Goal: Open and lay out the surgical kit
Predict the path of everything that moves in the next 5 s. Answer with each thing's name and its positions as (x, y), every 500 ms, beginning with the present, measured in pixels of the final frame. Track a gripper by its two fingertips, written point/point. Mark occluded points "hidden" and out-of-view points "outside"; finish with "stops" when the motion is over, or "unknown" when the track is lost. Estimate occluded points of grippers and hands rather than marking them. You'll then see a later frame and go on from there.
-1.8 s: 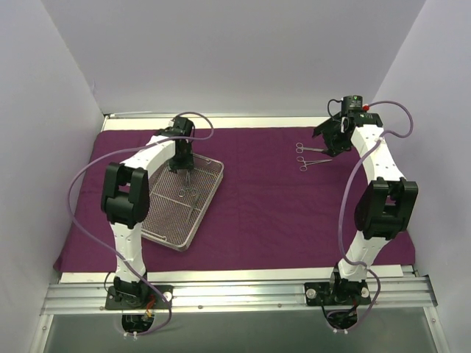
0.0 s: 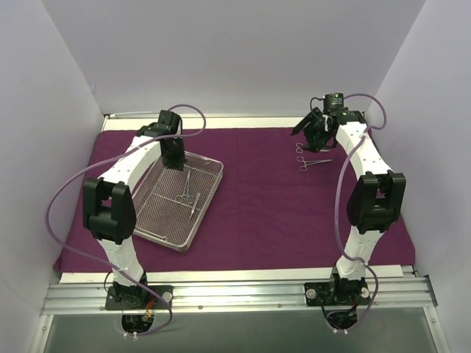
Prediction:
steel surgical scissors: (186, 189) (186, 189) (186, 189) (186, 189) (186, 189) (186, 189) (186, 189) (184, 189) (178, 181) (189, 174) (203, 170)
robot's left gripper: (182, 169)/(182, 169) (182, 183)/(187, 182) (186, 196)/(194, 195) (187, 204)/(197, 203) (183, 184)/(194, 183) (184, 175)/(192, 175) (184, 174)/(192, 174) (186, 173)/(187, 173) (178, 163)/(179, 163) (186, 154)/(187, 153) (202, 153)/(203, 152)
robot's right gripper: (292, 137)/(300, 148) (285, 137)/(294, 147) (284, 142)/(293, 151) (284, 142)/(292, 152) (284, 142)/(292, 152) (284, 146)/(292, 156) (283, 148)/(292, 157) (282, 146)/(291, 156) (264, 144)/(273, 151) (217, 153)/(225, 156) (210, 157)/(215, 160)

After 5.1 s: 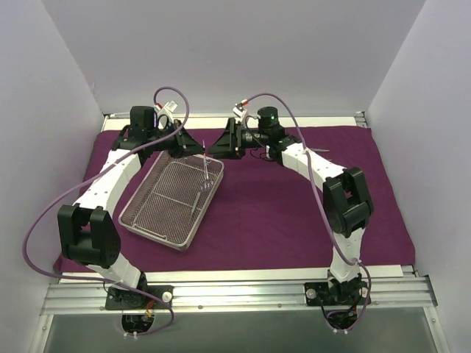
steel surgical scissors: (206, 169) (210, 163) (213, 160) (213, 158) (216, 158) (240, 156) (290, 163) (314, 184) (317, 183) stops
robot's left gripper: (204, 150)/(204, 149) (208, 143)/(208, 143) (210, 141)/(210, 140) (211, 138)/(212, 137) (209, 142)/(213, 136) (175, 146)/(188, 139) (165, 162)/(181, 157) (165, 167)/(181, 162) stops
robot's right gripper: (211, 157)/(215, 160) (209, 158)/(212, 161) (209, 157)/(210, 159) (209, 157)/(210, 158) (210, 160)/(210, 161) (242, 149)/(243, 150) (301, 165)/(302, 167) (322, 186)/(322, 188) (323, 185)/(324, 186) (326, 181)/(327, 182) (326, 181)/(327, 183)

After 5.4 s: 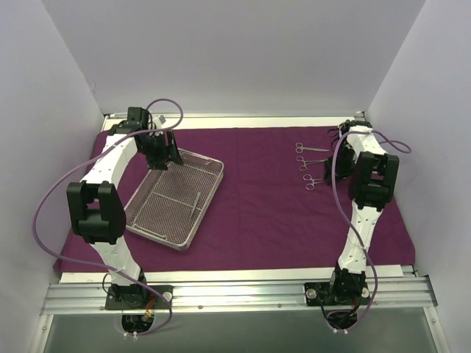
steel tweezers: (195, 205) (195, 205) (195, 205) (195, 205) (193, 177) (208, 169) (219, 187) (227, 206) (230, 212) (231, 213) hidden
robot's left gripper: (167, 169)/(183, 163) (188, 186)/(199, 185) (184, 210)/(195, 210) (188, 215)/(196, 215) (190, 208)/(190, 208) (209, 171)/(209, 171) (219, 193)/(219, 193) (230, 214)/(230, 214) (232, 218)/(232, 218) (234, 218)/(234, 218) (232, 219)/(236, 215)
robot's right gripper: (325, 180)/(327, 184) (329, 166)/(338, 179) (319, 156)/(330, 168) (317, 153)/(328, 165) (305, 140)/(317, 149) (248, 142)/(259, 139) (245, 168)/(252, 153) (241, 204)/(239, 189) (245, 210)/(241, 198) (241, 213)/(238, 206) (241, 209)/(241, 209)

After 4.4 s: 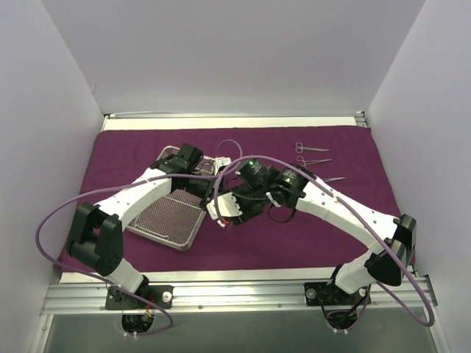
steel tweezers: (231, 213) hidden hidden hidden (330, 193) (329, 193) (329, 194) (328, 197) (328, 198) (328, 198) hidden
robot's left gripper: (234, 218)/(234, 218) (232, 219)/(235, 216) (184, 189)/(197, 178) (146, 179)/(169, 170) (142, 173)/(165, 164) (141, 175)/(165, 166) (142, 172)/(165, 164) (142, 173)/(166, 164) (155, 178)/(177, 170) (162, 180)/(182, 172) (174, 189)/(191, 179)
robot's right gripper: (241, 213)/(237, 204) (242, 210)/(242, 210) (254, 209)/(254, 209) (299, 178)/(299, 178) (320, 192)/(320, 192) (322, 197)/(322, 198) (322, 196)/(322, 197) (322, 199)/(322, 201) (320, 194)/(322, 205) (299, 169)/(316, 187) (287, 187)/(310, 199)

